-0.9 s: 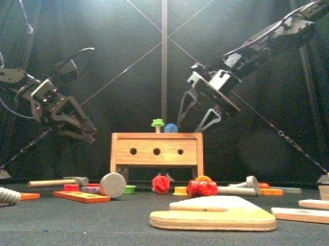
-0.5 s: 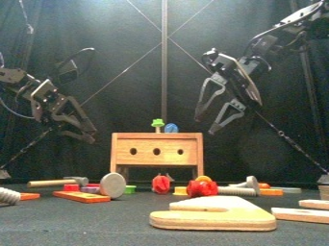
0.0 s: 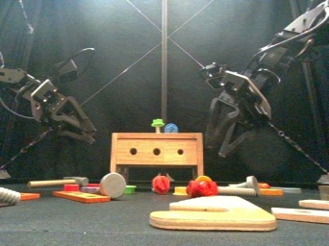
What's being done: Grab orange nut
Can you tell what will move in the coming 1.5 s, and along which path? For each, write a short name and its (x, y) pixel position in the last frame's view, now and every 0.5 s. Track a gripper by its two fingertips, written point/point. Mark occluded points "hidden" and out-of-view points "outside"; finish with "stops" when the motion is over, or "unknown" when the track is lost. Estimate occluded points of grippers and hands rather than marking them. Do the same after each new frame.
orange nut: (204, 182) (204, 182) (208, 182) (213, 182)
right gripper: (209, 147)/(222, 156) (202, 162)/(221, 167) (203, 170)/(223, 174) (204, 179)/(224, 181)

